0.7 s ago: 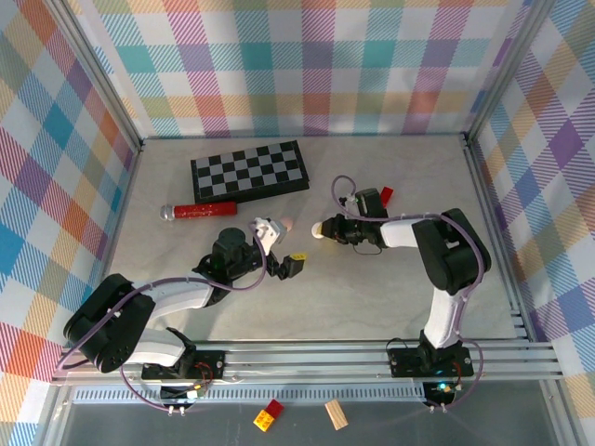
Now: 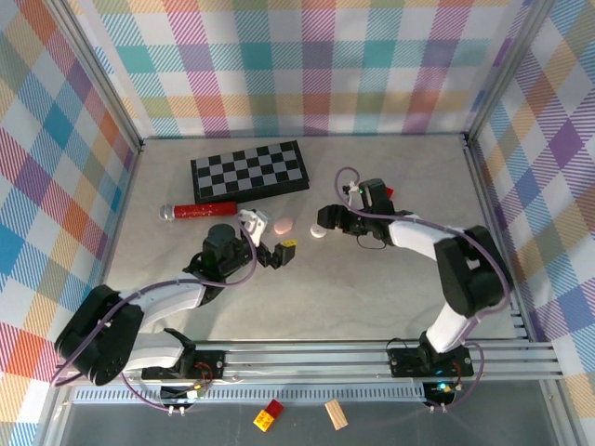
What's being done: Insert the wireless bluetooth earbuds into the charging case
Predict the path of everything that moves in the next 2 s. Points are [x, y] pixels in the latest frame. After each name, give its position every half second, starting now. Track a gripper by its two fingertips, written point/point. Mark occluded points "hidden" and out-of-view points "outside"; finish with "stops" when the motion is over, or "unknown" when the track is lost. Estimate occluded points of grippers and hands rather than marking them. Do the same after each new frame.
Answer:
robot's left gripper: [272, 220]/[295, 240] [210, 190]/[242, 197] [196, 211]/[228, 214] [195, 220]/[226, 221] [191, 221]/[222, 219]
robot's right gripper: [317, 220]/[333, 224] [368, 197]/[400, 197] [397, 216]/[428, 217] [395, 210]/[425, 211] [393, 211]/[423, 211]

